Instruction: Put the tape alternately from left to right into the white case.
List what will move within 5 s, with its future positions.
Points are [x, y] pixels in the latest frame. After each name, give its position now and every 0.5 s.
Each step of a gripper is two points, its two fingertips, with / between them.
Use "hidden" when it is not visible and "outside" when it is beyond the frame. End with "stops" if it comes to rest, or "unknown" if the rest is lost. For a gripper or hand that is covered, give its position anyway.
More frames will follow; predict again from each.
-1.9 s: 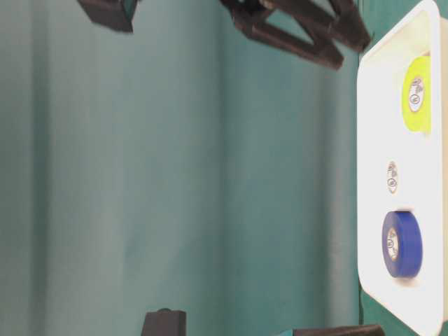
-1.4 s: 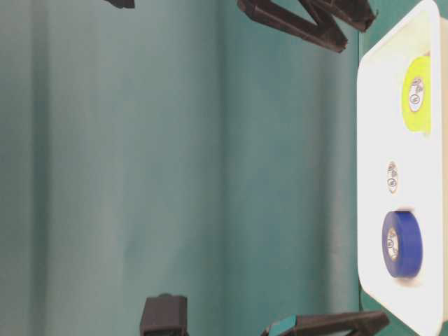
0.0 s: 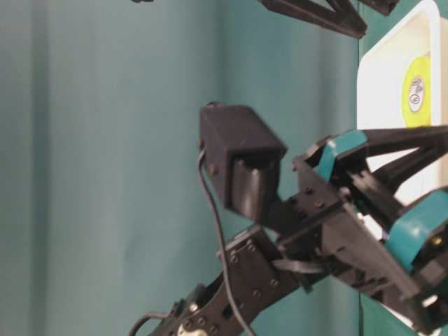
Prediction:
red tape roll: hidden hidden hidden hidden hidden hidden [393, 170] [398, 175] [399, 177] [411, 180] [424, 183]
robot's left gripper: [442, 124]/outside outside outside outside outside outside [411, 183]/[417, 188] [393, 185]/[398, 188] [403, 187]/[407, 190] [391, 175]/[415, 192] [372, 174]/[418, 209]

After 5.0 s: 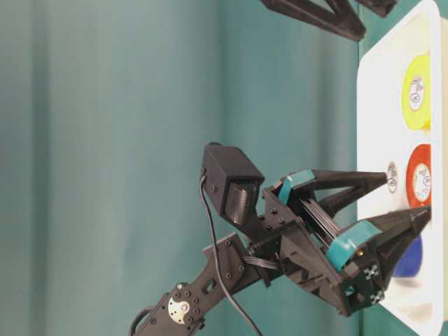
robot's left gripper: [372, 175]/[419, 209] [353, 170]/[401, 206] [359, 214]/[409, 261] [376, 264]/[424, 309] [370, 300]/outside [361, 302]/outside stops
robot's right gripper: [378, 19]/[359, 44] [378, 19]/[359, 44] [379, 19]/[359, 44] [376, 20]/[357, 45] [380, 17]/[361, 43] [380, 17]/[360, 43] outside/[398, 7] outside outside outside outside

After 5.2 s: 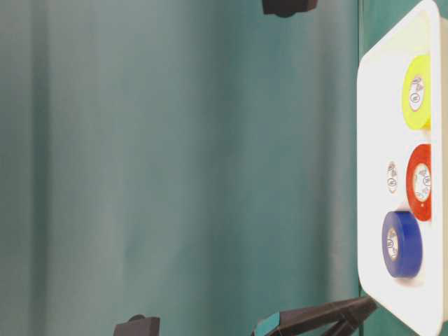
teal tape roll: hidden hidden [411, 37] [370, 78] [361, 104] [372, 112] [378, 105] [399, 105] stops
robot's left gripper: [362, 302]/outside [362, 302]/outside [366, 305]/outside [366, 305]/outside [369, 303]/outside [378, 304]/outside stops
robot's right gripper: outside outside [395, 62]/[389, 64] [353, 96]/[349, 91] [349, 119]/[346, 111] [362, 124]/[359, 116] [368, 122]/[361, 106] [371, 126]/[359, 102] [347, 125]/[337, 103] [322, 103]/[317, 98] [336, 37]/[331, 52]

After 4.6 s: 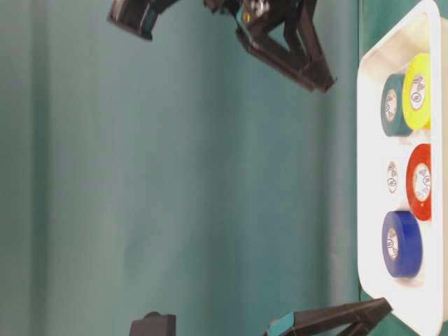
robot's left gripper: [378, 304]/outside [378, 304]/outside [374, 299]/outside [420, 295]/outside outside outside outside outside outside outside outside
robot's right gripper: [321, 94]/[316, 91] [335, 32]/[331, 47] [335, 29]/[331, 45] [343, 24]/[336, 41] [351, 18]/[342, 37] [354, 16]/[345, 35] [368, 5]/[356, 26] [371, 2]/[358, 24] [370, 3]/[358, 24] outside/[362, 20] outside/[361, 20]

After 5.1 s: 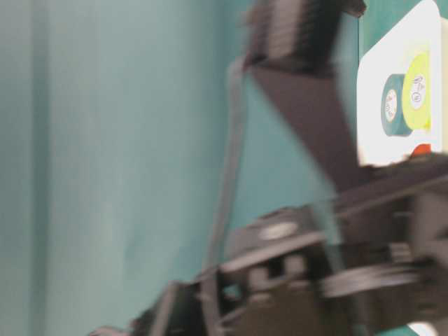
black tape roll: hidden hidden hidden hidden [386, 261] [384, 261] [395, 263] [424, 256] stops
robot's left gripper: outside outside outside [405, 243]/[408, 244] [367, 261]/[369, 260] [364, 257]/[365, 257] [369, 261]/[371, 260] [360, 262]/[385, 257] [349, 270]/[372, 269] [366, 293]/[399, 315] [363, 319]/outside

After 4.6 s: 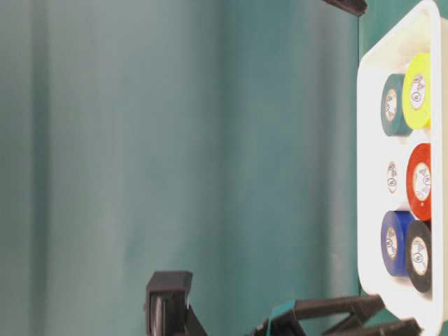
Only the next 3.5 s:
robot's left gripper: [371, 299]/[405, 325] [359, 323]/outside outside outside outside outside outside outside
robot's right gripper: outside/[363, 19] outside/[361, 19] outside outside outside outside outside outside

